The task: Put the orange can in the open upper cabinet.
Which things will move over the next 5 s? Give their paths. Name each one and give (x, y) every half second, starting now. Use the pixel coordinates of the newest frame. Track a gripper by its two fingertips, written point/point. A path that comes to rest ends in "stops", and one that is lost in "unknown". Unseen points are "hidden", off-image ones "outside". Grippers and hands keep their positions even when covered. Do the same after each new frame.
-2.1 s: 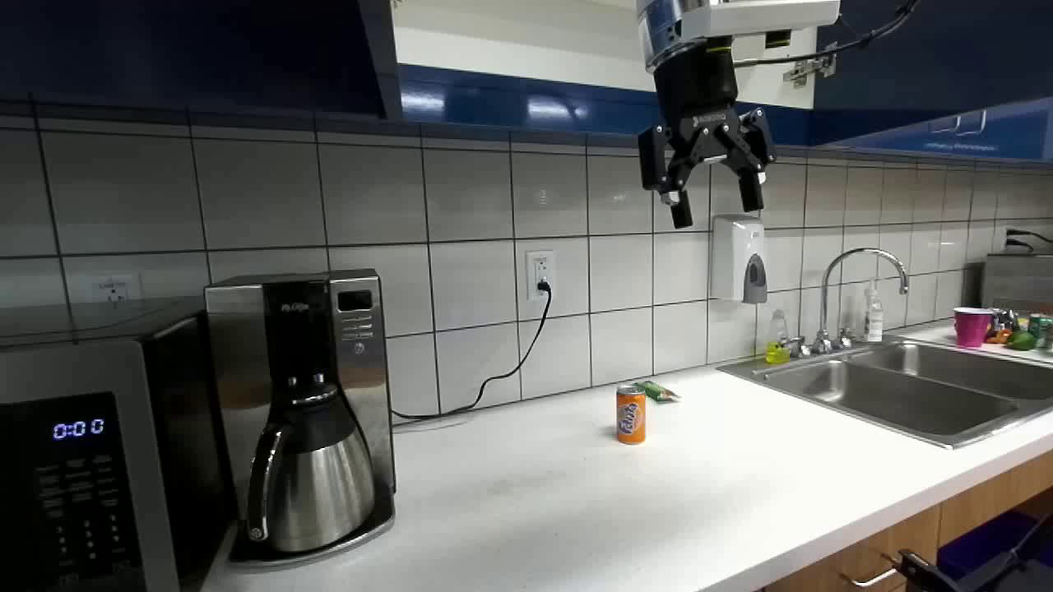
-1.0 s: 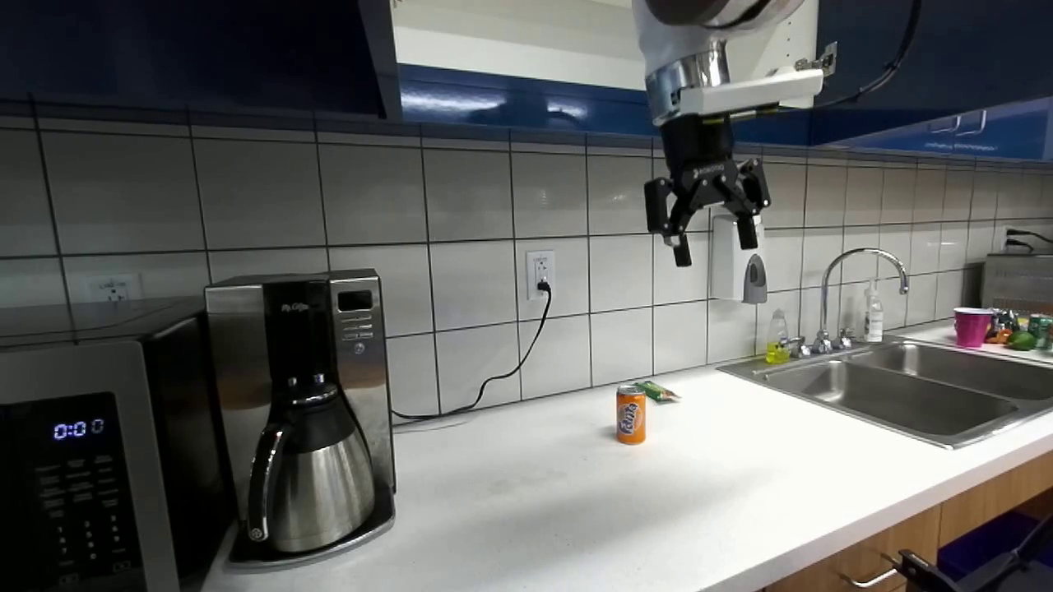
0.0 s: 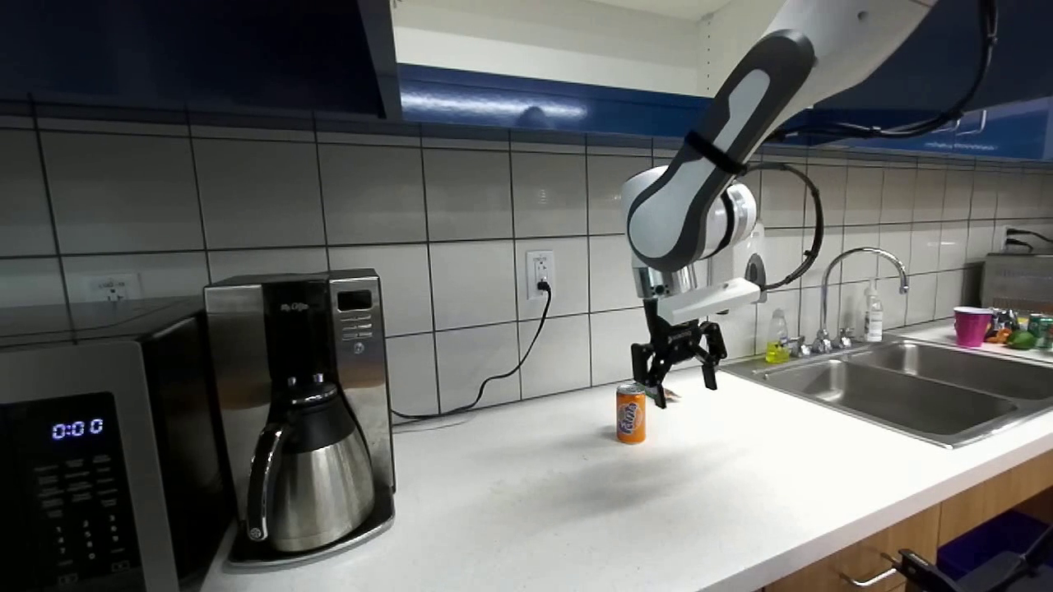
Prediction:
gripper: (709, 387)/(664, 405) (707, 412)/(666, 431) (694, 418)/(652, 432) (668, 409)/(627, 423) (666, 410)/(625, 423) (668, 410)/(627, 422) (661, 409)/(620, 422) (654, 408)/(614, 419) (645, 413)/(618, 420) stops

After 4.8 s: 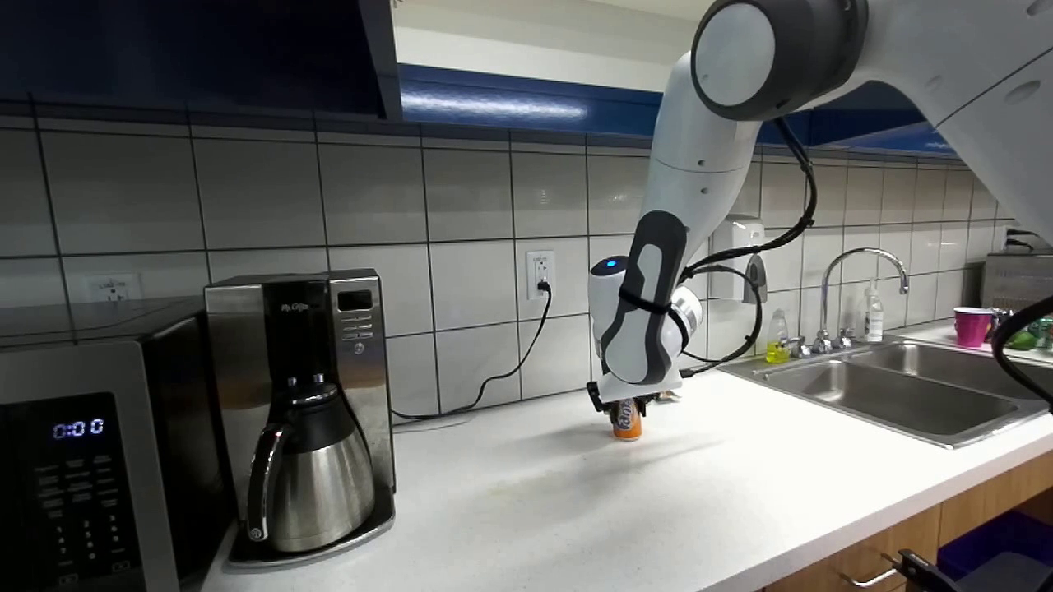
orange Fanta can: (624, 411) (619, 388) (614, 365) (617, 351) (620, 327) (627, 303) (634, 271) (639, 234) (659, 198) (679, 162) (688, 127)
gripper: (641, 412)/(614, 419) (633, 394)/(606, 403) (631, 365)/(603, 376) (635, 352)/(606, 363) (639, 330)/(607, 341) (647, 306)/(613, 317) (656, 275)/(619, 285) (657, 237)/(619, 247) (678, 200)/(638, 212) (708, 162)/(666, 175) (714, 132)/(671, 144)

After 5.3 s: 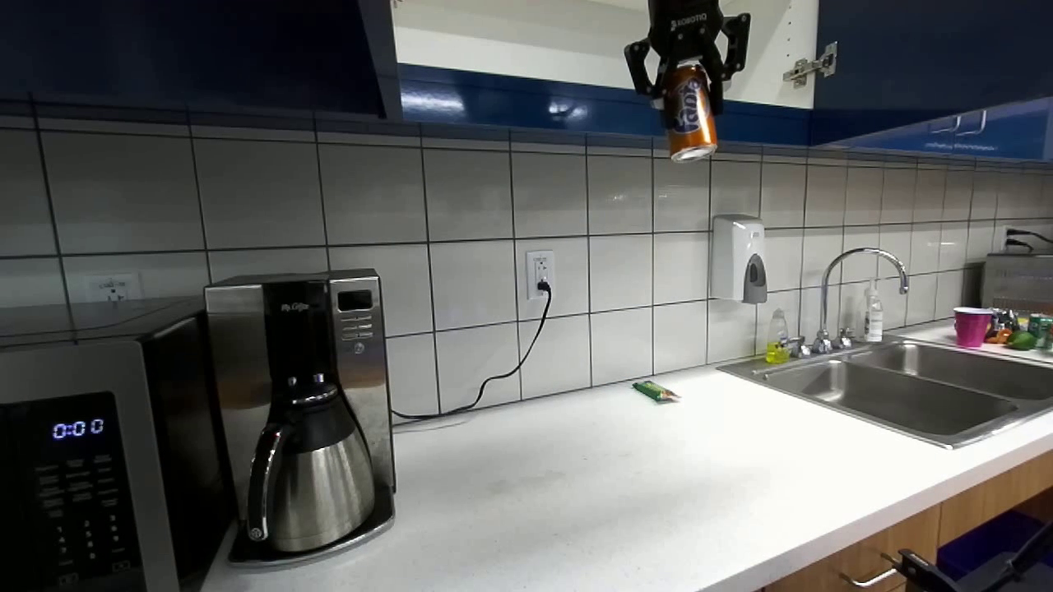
orange Fanta can: (688, 110) (675, 92) (660, 73) (648, 56) (640, 44) (631, 37) (622, 31) (614, 40) (613, 47) (615, 51) (618, 54)
gripper: (713, 115)/(670, 127) (702, 95)/(660, 106) (685, 78)/(643, 88) (672, 59)/(631, 69) (664, 46)/(625, 57) (658, 33)/(619, 45) (646, 31)/(608, 43) (637, 37)/(600, 49) (633, 48)/(598, 59) (635, 53)/(601, 64) (638, 57)/(604, 67)

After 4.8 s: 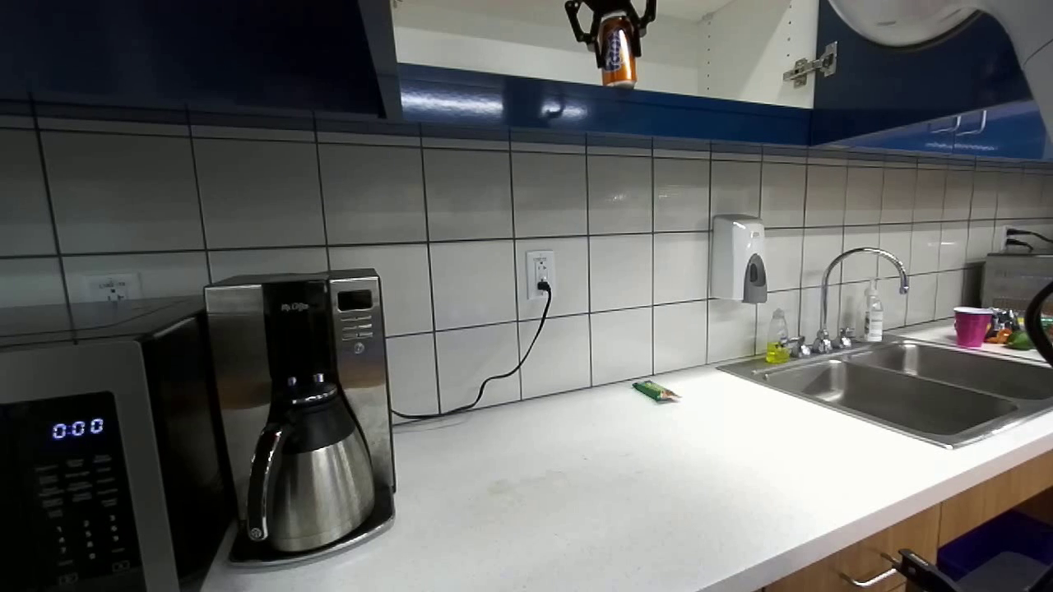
gripper: (637, 56)/(603, 66) (639, 59)/(605, 69) (642, 60)/(605, 71) (646, 61)/(596, 76) (640, 47)/(589, 61) (632, 21)/(577, 33) outside outside outside outside (725, 69)/(653, 94)

